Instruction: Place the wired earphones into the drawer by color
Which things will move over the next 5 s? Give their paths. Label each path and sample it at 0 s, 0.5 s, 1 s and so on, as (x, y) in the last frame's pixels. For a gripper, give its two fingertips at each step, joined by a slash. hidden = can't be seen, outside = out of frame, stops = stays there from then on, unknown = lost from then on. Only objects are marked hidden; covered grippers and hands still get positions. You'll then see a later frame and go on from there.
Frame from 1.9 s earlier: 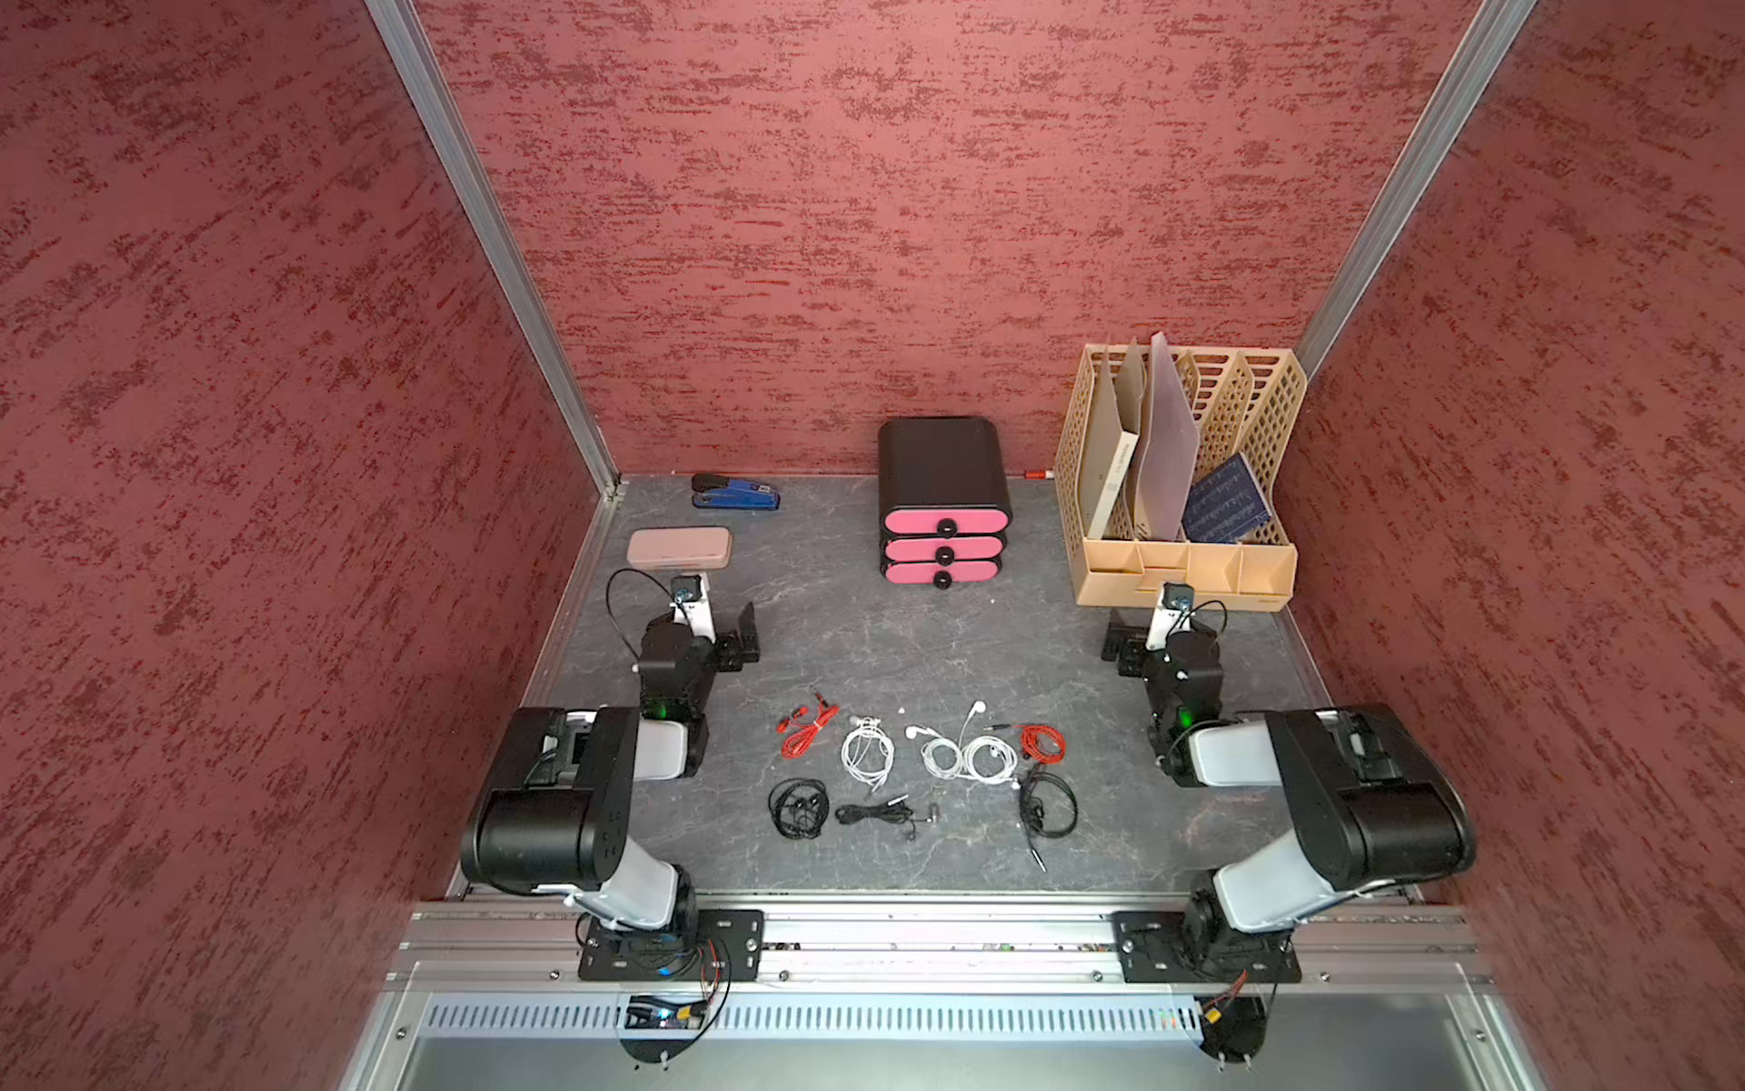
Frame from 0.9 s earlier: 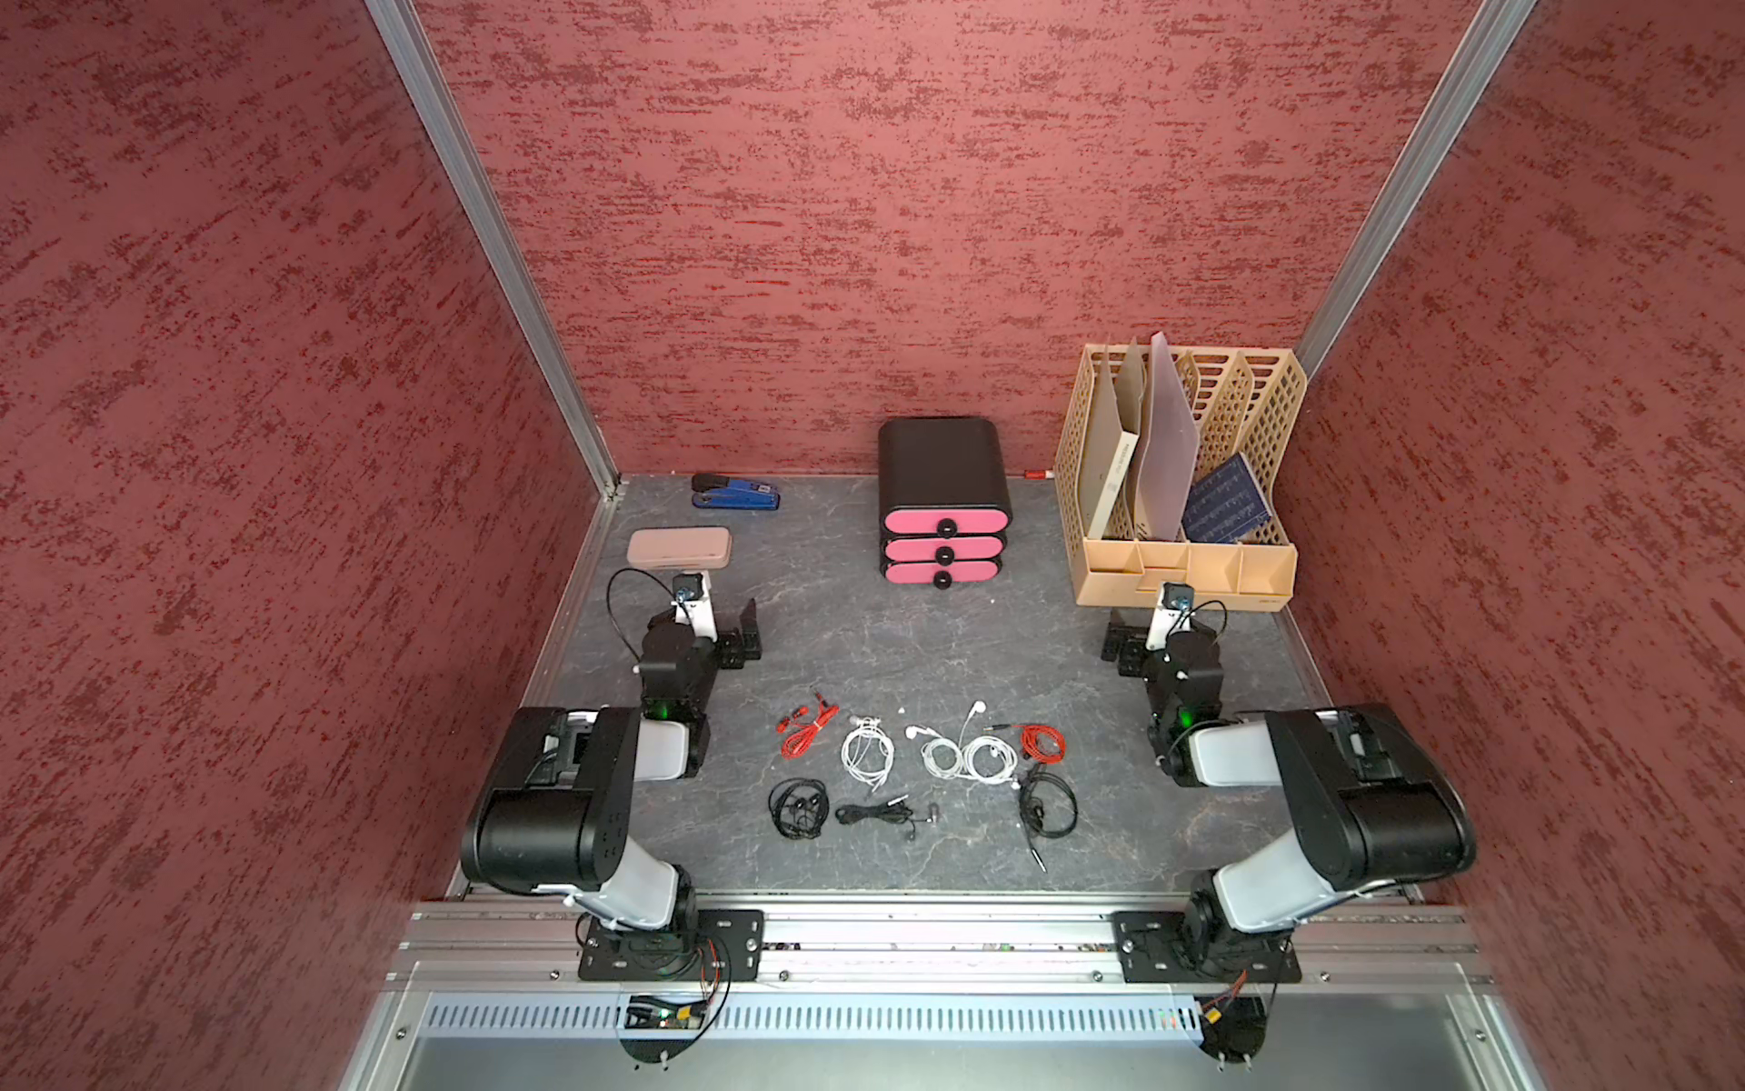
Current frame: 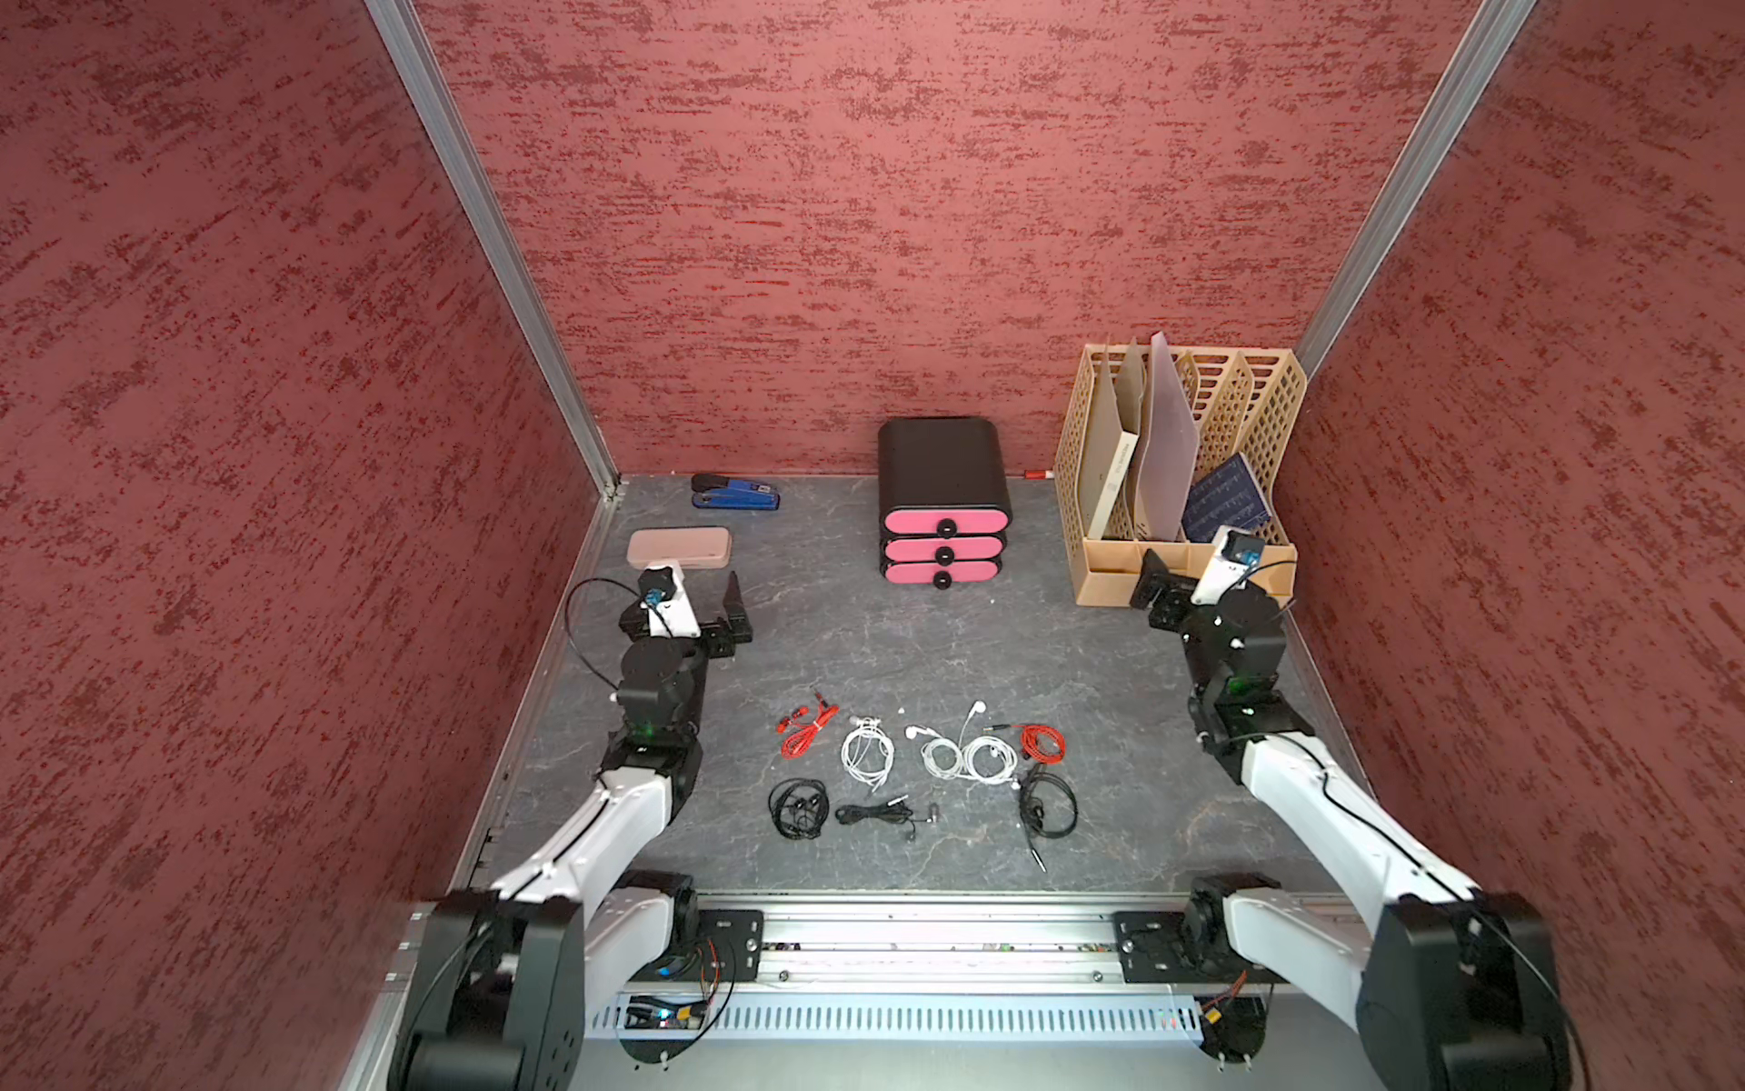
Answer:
robot's left gripper: (659, 583)/(732, 575) (685, 597)/(743, 581) (789, 619)/(841, 614) (800, 631)/(850, 634) stops
robot's right gripper: (1147, 552)/(1218, 567) (1077, 580)/(1129, 590) (1009, 589)/(1056, 595) (944, 559)/(991, 562) (932, 541)/(970, 544) (934, 527)/(966, 529) (936, 529)/(966, 531) (941, 523)/(963, 525) (942, 523)/(961, 525) (941, 537)/(961, 538) (944, 564)/(964, 565)

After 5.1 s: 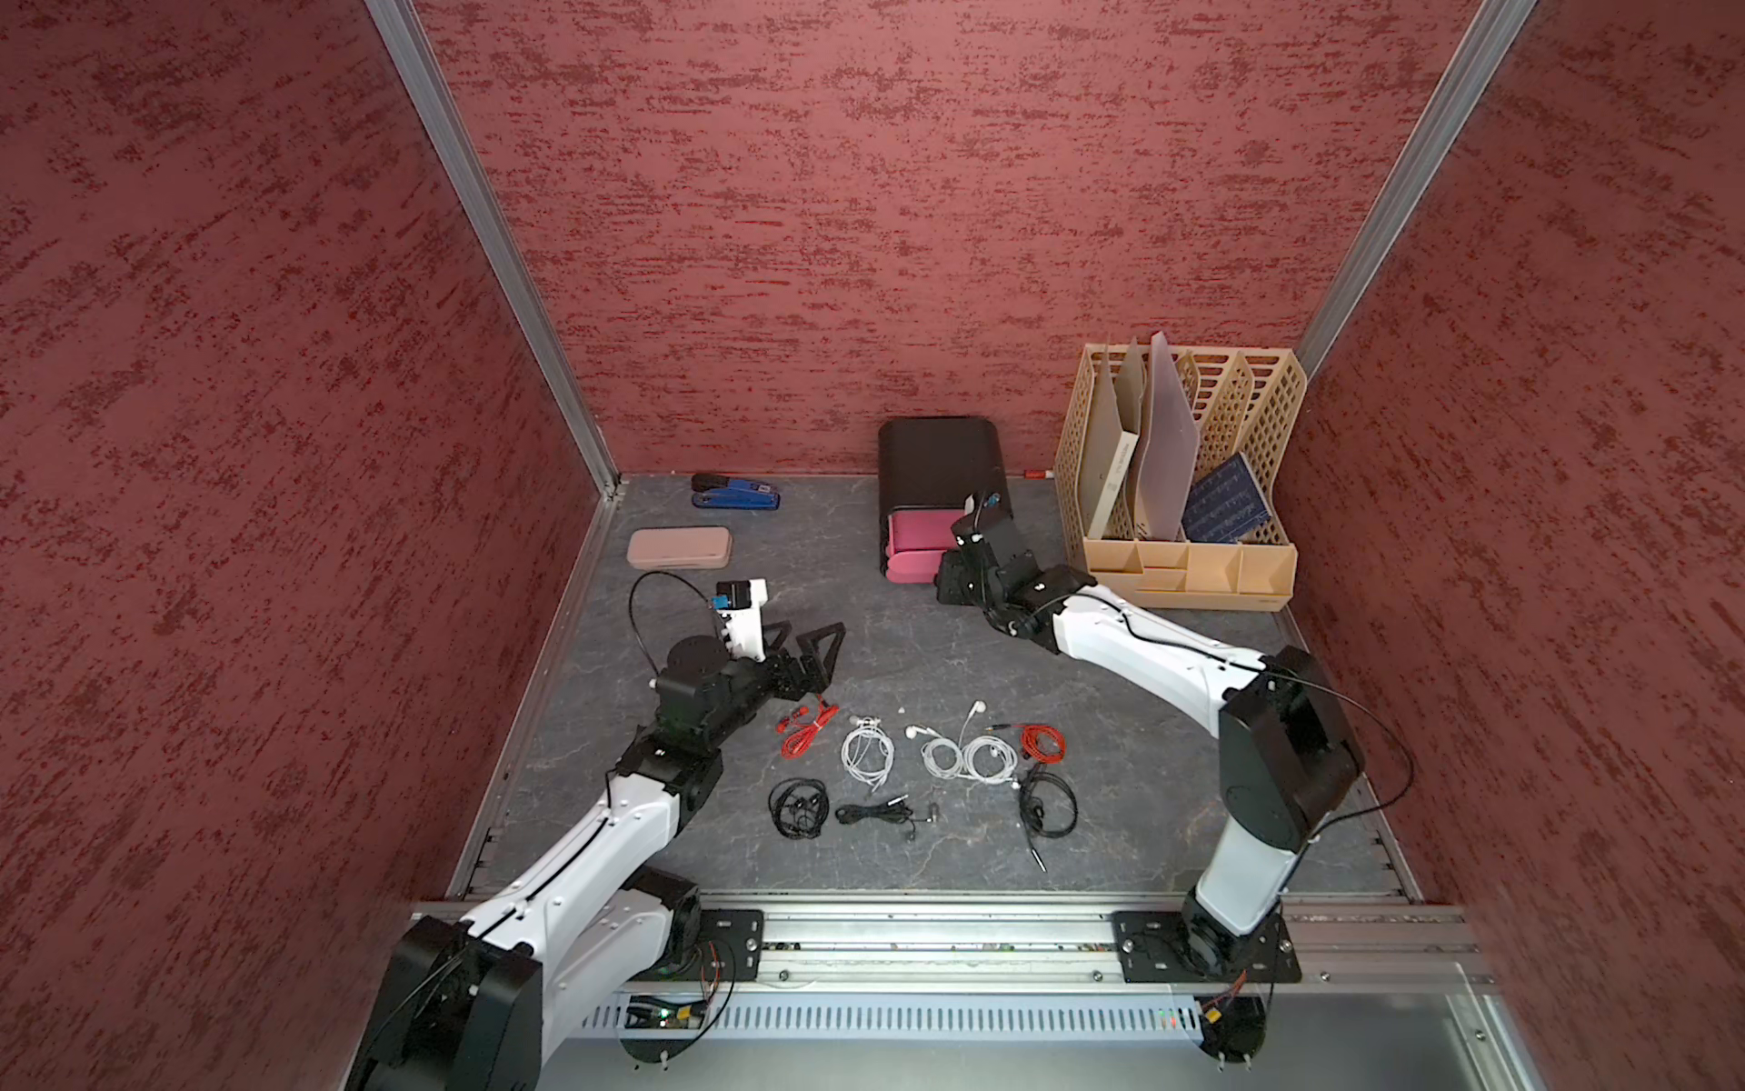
coiled red earphones: (1042, 742) (1042, 742) (1042, 742) (1042, 742) (1042, 742) (1042, 742) (1042, 742) (1042, 742) (1042, 736) (1052, 726) (1050, 672)
robot's right gripper: (944, 567)/(964, 568) (943, 581)/(970, 583) (946, 588)/(987, 590) (986, 632)/(1036, 629) (1013, 717)/(1059, 715) (1006, 730)/(1039, 731) (1011, 738)/(1038, 739) (1019, 740)/(1033, 740) (1025, 736)/(1029, 736) (1044, 726)/(1047, 726) (1042, 673)/(1045, 673)

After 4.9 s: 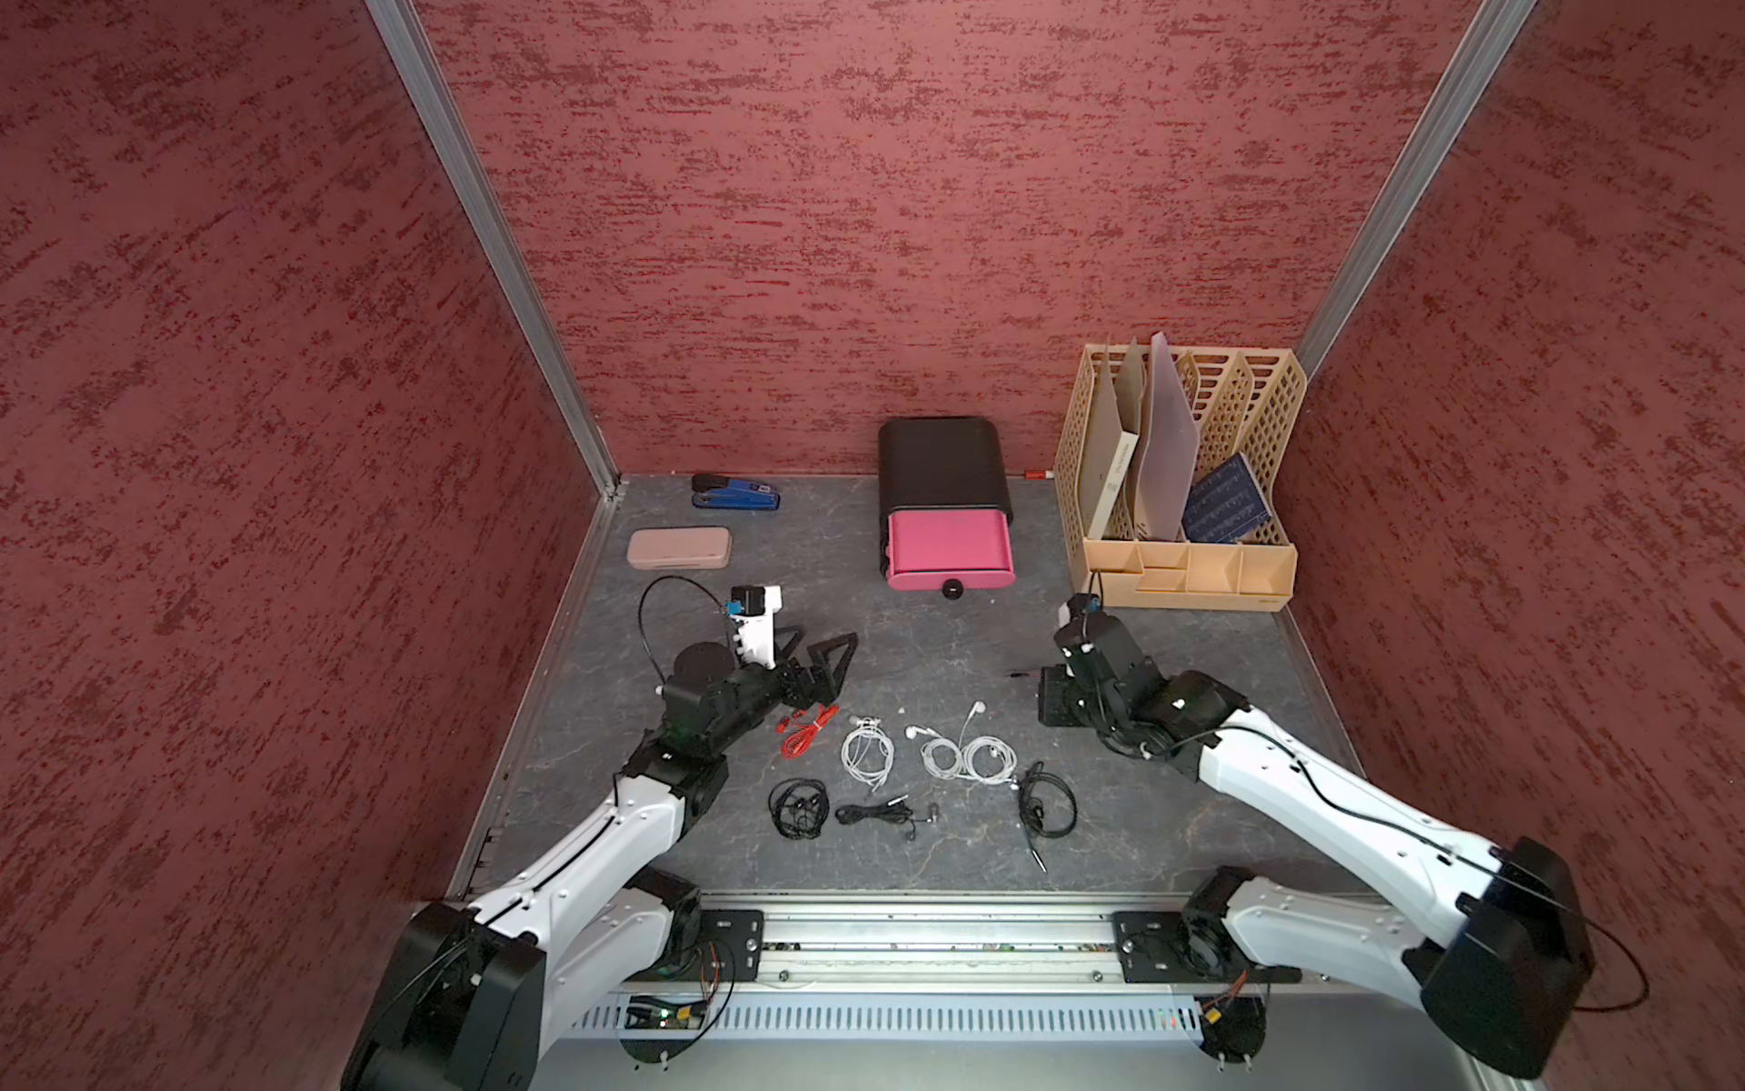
coiled red earphones: (1055, 685) (1031, 622) (1014, 593) (998, 563) (982, 541) (972, 549) stops
robot's left gripper: (806, 628)/(856, 639) (803, 627)/(854, 637) (803, 627)/(854, 637) (803, 627)/(854, 637) (803, 627)/(854, 637) (803, 627)/(854, 637) (803, 627)/(854, 638) (805, 631)/(856, 642) (806, 646)/(861, 653) (796, 709)/(857, 708) (784, 739)/(847, 733)
robot's right gripper: (1045, 686)/(1048, 686) (1024, 619)/(1027, 618) (984, 560)/(987, 559) (978, 535)/(981, 535) (977, 527)/(980, 527) (960, 531)/(989, 528) (984, 532)/(1024, 528) (1026, 615)/(1069, 609) (1036, 651)/(1077, 644) stops

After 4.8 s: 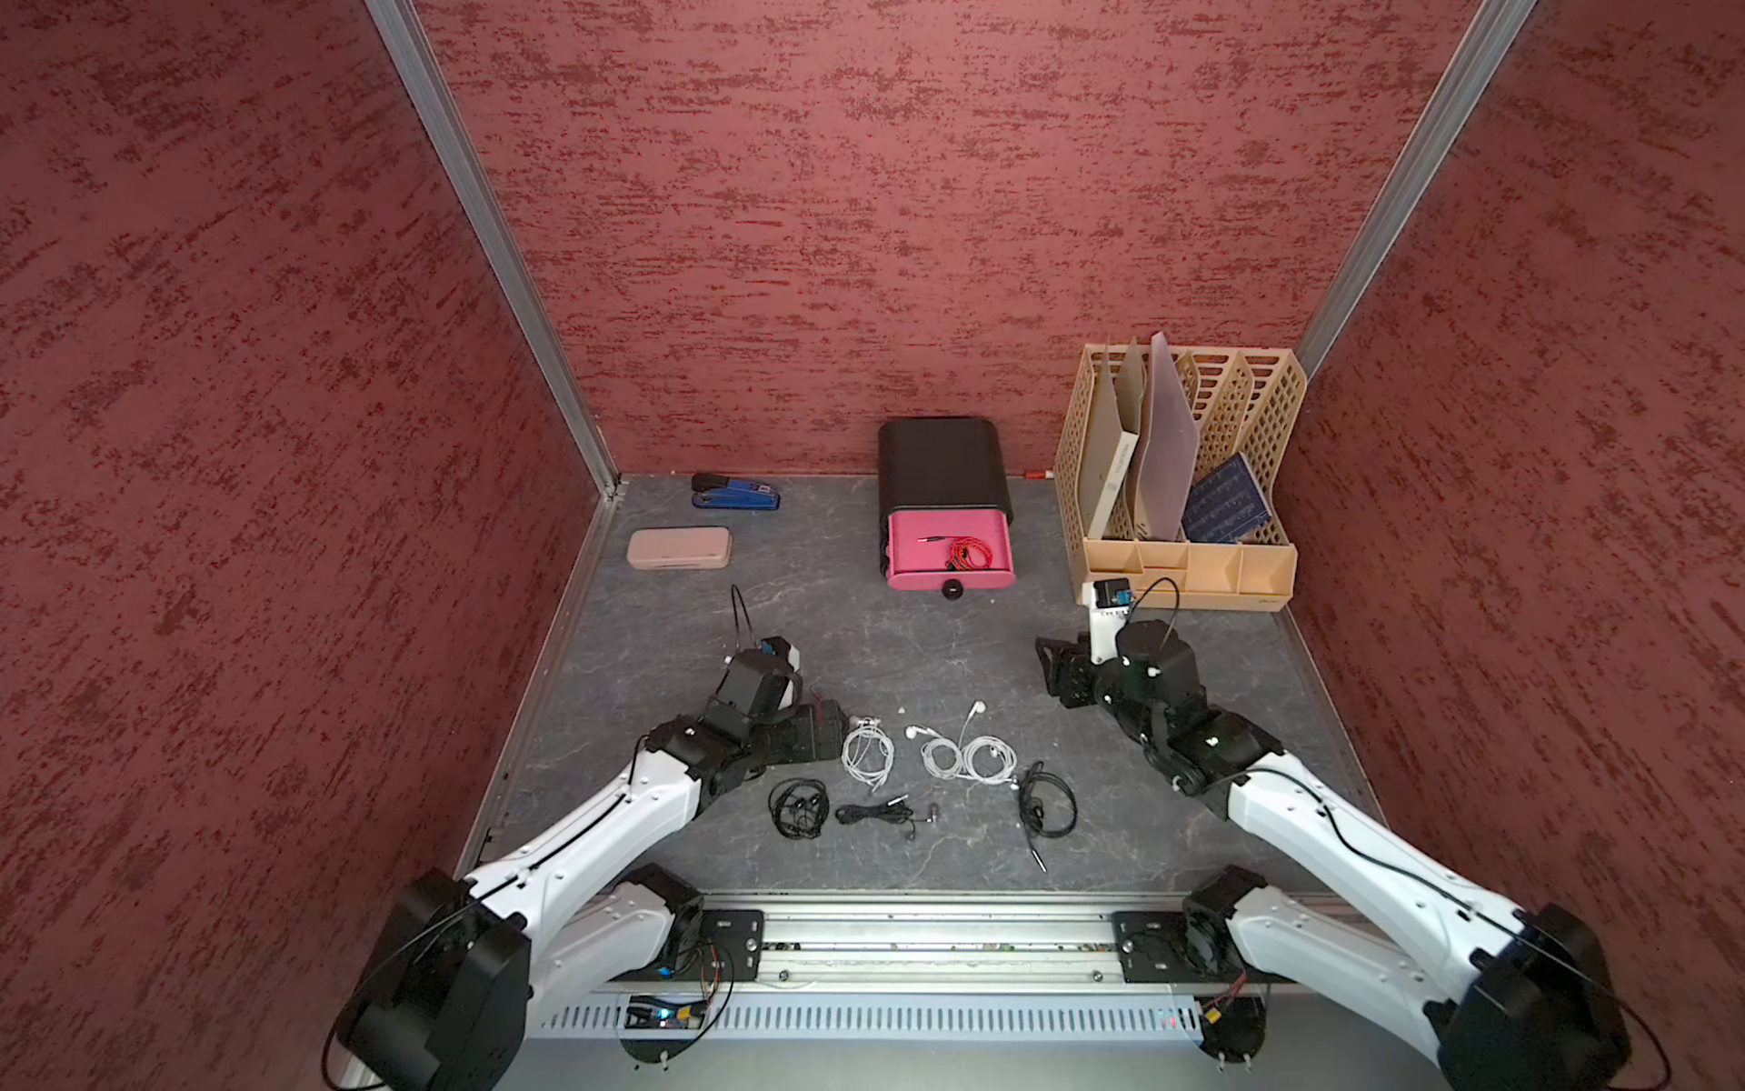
folded red earphones: hidden hidden hidden hidden (815, 720) (814, 717) (812, 706) (812, 660) (852, 614) (910, 574) (941, 551)
robot's left gripper: (785, 731)/(847, 726) (776, 742)/(839, 734) (783, 742)/(846, 732) (802, 740)/(851, 736) (803, 744)/(832, 743) (813, 741)/(820, 741) (812, 732)/(814, 732) (811, 684)/(814, 685) (844, 637)/(846, 638) (893, 592)/(895, 594) (916, 554)/(917, 557)

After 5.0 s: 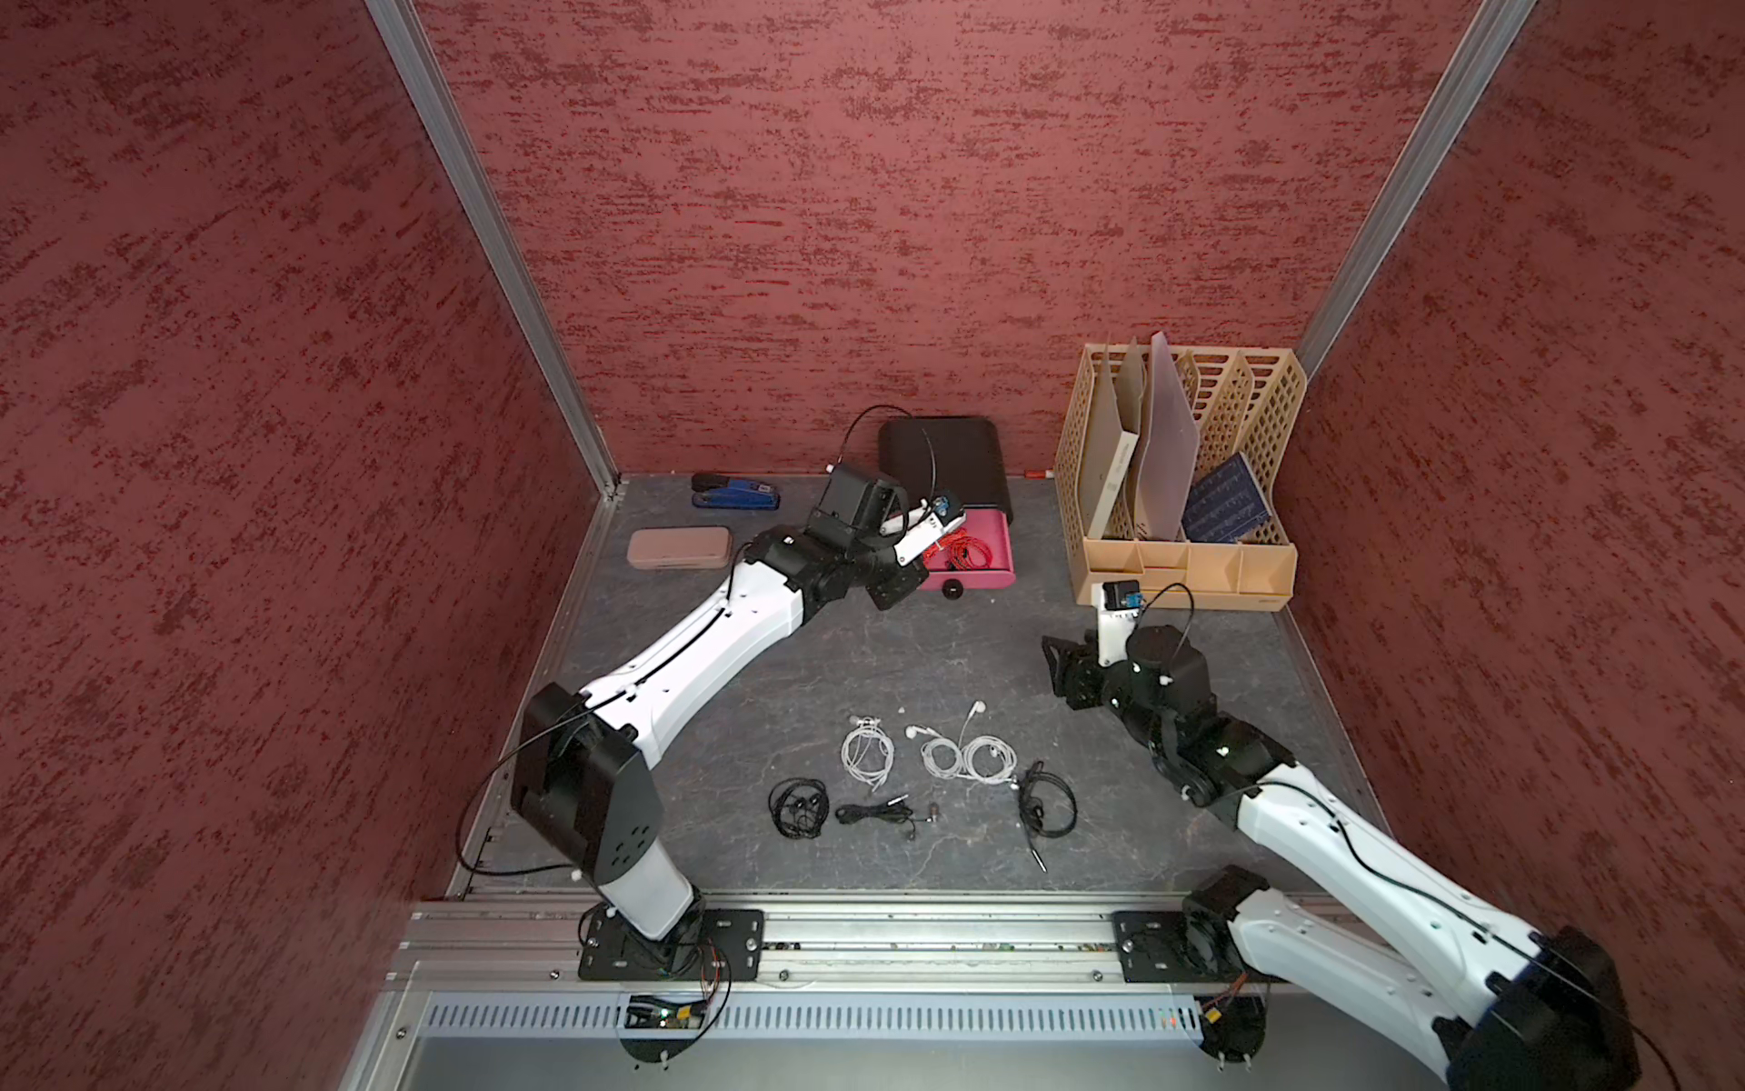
robot's left gripper: (916, 556)/(918, 558) (920, 536)/(922, 539) (922, 539)/(924, 542) (924, 530)/(935, 554) (905, 486)/(943, 531) (874, 517)/(935, 551) (834, 596)/(896, 622) (819, 618)/(880, 644) stops
robot's right gripper: (1044, 642)/(1086, 635) (1045, 641)/(1087, 634) (1048, 639)/(1091, 633) (1048, 639)/(1091, 632) (1049, 638)/(1092, 632) (1041, 644)/(1084, 636) (984, 590)/(1020, 586) (945, 554)/(977, 552) (936, 536)/(969, 533) (931, 530)/(966, 526) (926, 543)/(959, 541)

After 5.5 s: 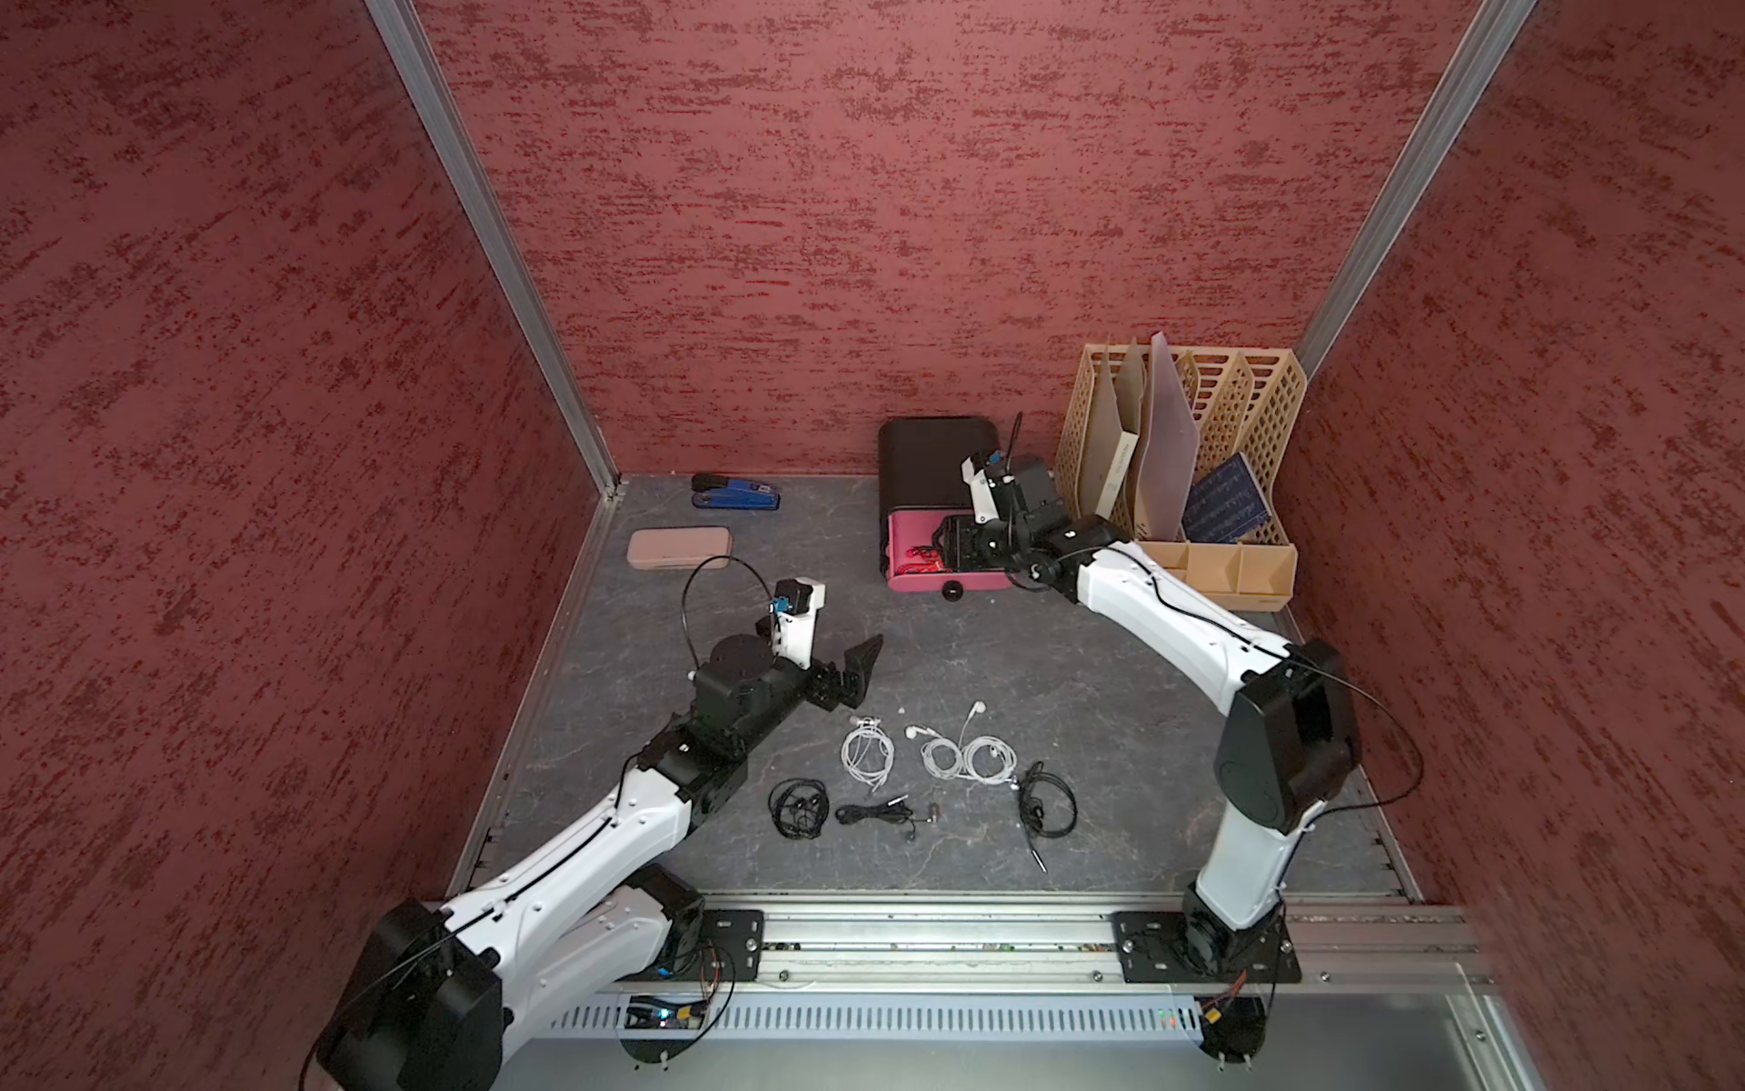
robot's right gripper: (937, 538)/(972, 535) (960, 580)/(995, 578) (943, 596)/(975, 595) (931, 595)/(963, 595) (928, 590)/(959, 591) (928, 589)/(959, 591) (928, 579)/(960, 581) (927, 557)/(960, 558) (927, 549)/(960, 550) (936, 569)/(970, 570) (936, 573)/(970, 574)

